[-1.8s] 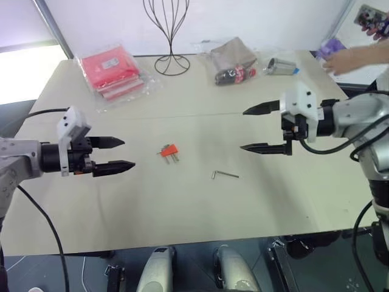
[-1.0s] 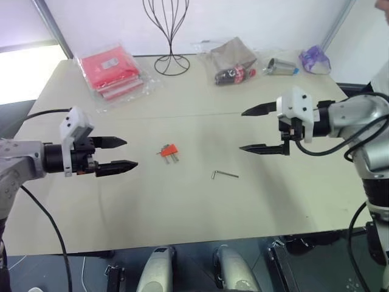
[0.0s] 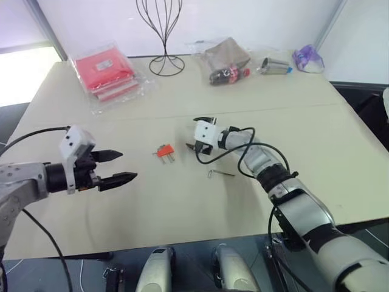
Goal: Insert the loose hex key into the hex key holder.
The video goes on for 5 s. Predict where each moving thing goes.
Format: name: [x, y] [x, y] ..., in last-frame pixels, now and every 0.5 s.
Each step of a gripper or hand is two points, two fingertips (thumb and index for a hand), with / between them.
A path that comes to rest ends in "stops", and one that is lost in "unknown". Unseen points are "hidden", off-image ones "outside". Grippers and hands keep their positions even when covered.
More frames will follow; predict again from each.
orange hex key holder with keys: [165, 152] [163, 153] [161, 153] [160, 154] [157, 155] [158, 154] [161, 137] [162, 129] [161, 131] [162, 130] [166, 129]
left gripper: [123, 154]/[138, 174] [121, 155]/[137, 175] [121, 154]/[137, 174] [121, 153]/[138, 173] [122, 152]/[139, 172] [123, 151]/[140, 171] [135, 136]/[151, 154] [154, 123]/[167, 139] [163, 119]/[174, 136] [162, 119]/[172, 137] [162, 123]/[169, 132]
right gripper: [193, 119]/[185, 144] [181, 130]/[174, 154] [174, 135]/[167, 159] [169, 138]/[162, 161] [167, 143]/[159, 161] [167, 147]/[162, 158] [169, 130]/[168, 142] [171, 120]/[172, 133] [170, 122]/[172, 136] [171, 122]/[173, 135] [173, 119]/[175, 133]

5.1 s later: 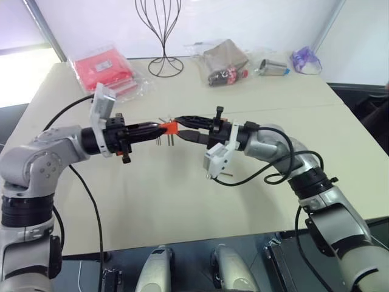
orange hex key holder with keys: [167, 129] [169, 128] [166, 125] [168, 122] [170, 120] [169, 122] [167, 119] [168, 111] [178, 95] [182, 89] [185, 89]
silver L-shaped hex key: [219, 173] [219, 173] [220, 173] [220, 173] [220, 173] [218, 172] [218, 140] [229, 68] [206, 42] [200, 37] [196, 38]
left gripper: [163, 125]/[168, 130] [165, 124]/[170, 129] [163, 121]/[168, 125] [164, 118]/[169, 123] [166, 115]/[171, 120] [165, 117]/[170, 122] [163, 114]/[169, 119] [164, 106]/[170, 111] [174, 91]/[180, 96] [178, 85]/[185, 89] [180, 84]/[187, 89]
right gripper: [174, 119]/[176, 133] [176, 118]/[178, 133] [199, 119]/[201, 148] [208, 135]/[209, 165] [213, 154]/[213, 178] [210, 167]/[208, 170] [212, 132]/[211, 135] [231, 55]/[227, 57] [212, 21]/[206, 23] [206, 13]/[200, 15] [201, 14]/[195, 16]
human hand on the left: outside outside outside outside outside outside outside [377, 84]/[380, 85] [353, 78]/[357, 78] [332, 71]/[337, 72] [332, 73]/[337, 74]
human hand on the right: outside outside outside outside outside outside outside outside [385, 133]/[379, 141] [386, 129]/[379, 135] [383, 121]/[373, 130]

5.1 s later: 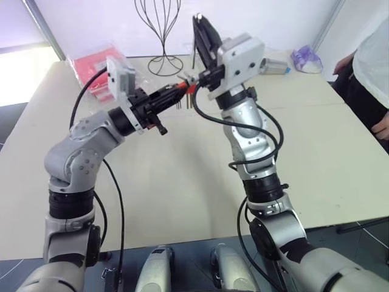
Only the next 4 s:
orange hex key holder with keys: [185, 89] [186, 86] [185, 86] [185, 84] [182, 84] [182, 85] [199, 131] [213, 150] [213, 159]
silver L-shaped hex key: [195, 39] [193, 45] [194, 47] [193, 46] [185, 62] [191, 83] [208, 132] [220, 152] [220, 159]
left gripper: [181, 85]/[187, 89] [181, 84]/[187, 89] [179, 83]/[185, 88] [180, 80]/[187, 85] [179, 77]/[185, 81] [178, 80]/[185, 84] [197, 126]/[202, 129] [210, 146]/[213, 148] [208, 152]/[211, 155]
right gripper: [199, 14]/[193, 16] [196, 20]/[191, 23] [198, 22]/[191, 24] [195, 21]/[190, 23] [179, 30]/[170, 37] [222, 37]/[190, 64] [260, 82]/[233, 113] [268, 95]/[244, 127] [271, 94]/[245, 126]
human hand on the left: [333, 74]/[337, 74] [334, 76]/[337, 77] [333, 77]/[337, 78] [331, 75]/[336, 75] [332, 76]/[336, 76] [334, 77]/[338, 77] [338, 78]/[342, 78] stops
human hand on the right: [382, 119]/[372, 129] [379, 116]/[370, 128] [375, 113]/[366, 124] [371, 109]/[362, 121] [371, 109]/[362, 121] [372, 109]/[363, 121] [376, 111]/[367, 122] stops

